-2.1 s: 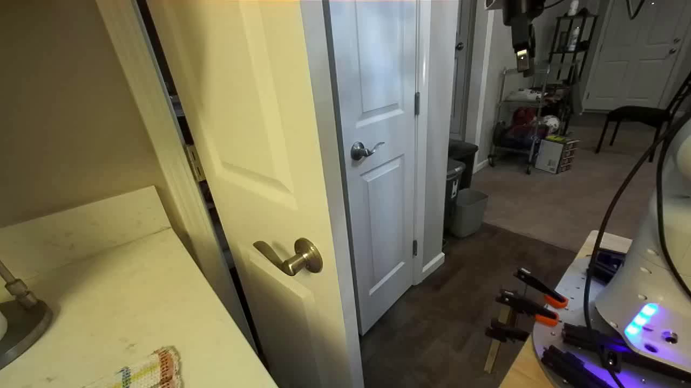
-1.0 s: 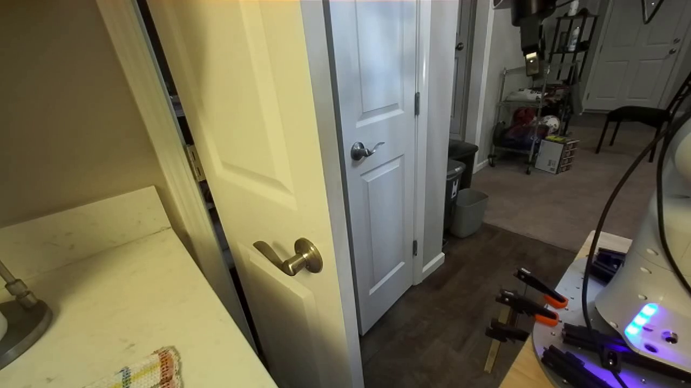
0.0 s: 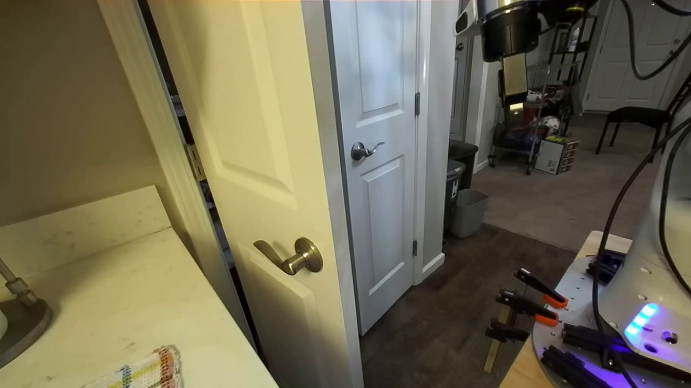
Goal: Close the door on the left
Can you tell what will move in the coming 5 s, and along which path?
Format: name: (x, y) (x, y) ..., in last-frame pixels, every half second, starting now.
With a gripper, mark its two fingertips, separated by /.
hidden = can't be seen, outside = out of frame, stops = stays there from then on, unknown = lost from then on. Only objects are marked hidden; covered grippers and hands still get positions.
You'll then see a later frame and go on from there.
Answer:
gripper: (513, 129)/(516, 132) (491, 138)/(503, 144) (488, 139)/(500, 145) (477, 143)/(487, 151) (452, 152)/(449, 170) (425, 145)/(403, 166) (397, 96)/(368, 123) (361, 33)/(325, 56) (352, 31)/(312, 50) (357, 20)/(316, 43) outside/(341, 14)

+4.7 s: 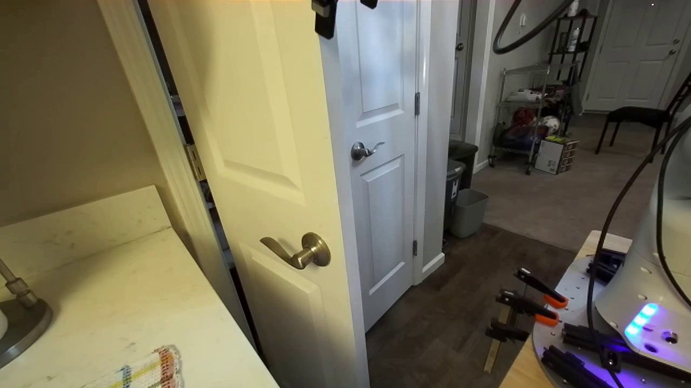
white panel door with lever handle: (273, 168) (273, 168) (273, 168) (273, 168) (273, 168) (275, 169) (280, 170) (287, 171) stops
gripper: (368, 3)/(326, 30) outside/(353, 13) outside/(334, 17) outside outside/(299, 20) (354, 20)/(312, 48) (374, 15)/(334, 49) outside/(402, 21) (507, 9)/(460, 44) (446, 77)/(402, 105) (378, 89)/(354, 123)

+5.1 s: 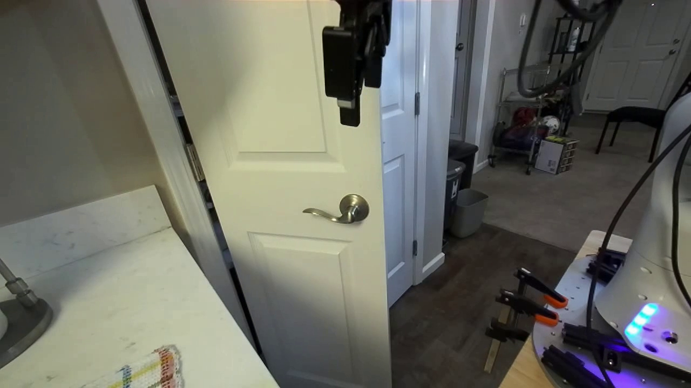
gripper: (372, 85)/(350, 120) (357, 58)/(343, 96) (357, 54)/(343, 92) (361, 50)/(347, 87) (367, 38)/(351, 75) (368, 23)/(352, 61) (366, 31)/(349, 67) (364, 31)/(348, 64) (351, 41)/(335, 71) (349, 51)/(334, 81) (348, 51)/(334, 81)

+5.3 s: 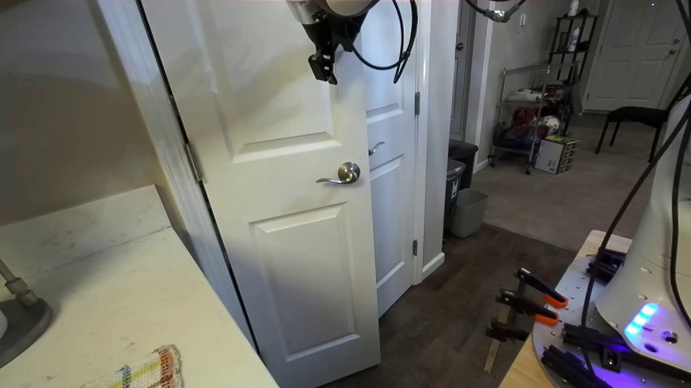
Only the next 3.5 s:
white panel door with lever handle: (281, 172) (277, 171) (272, 168) (268, 166) stops
gripper: (348, 51)/(334, 81) (344, 55)/(332, 85) (341, 61)/(330, 90) (329, 59)/(320, 87) (326, 60)/(317, 87) (321, 66)/(311, 93) (325, 71)/(315, 98) (337, 76)/(326, 103)

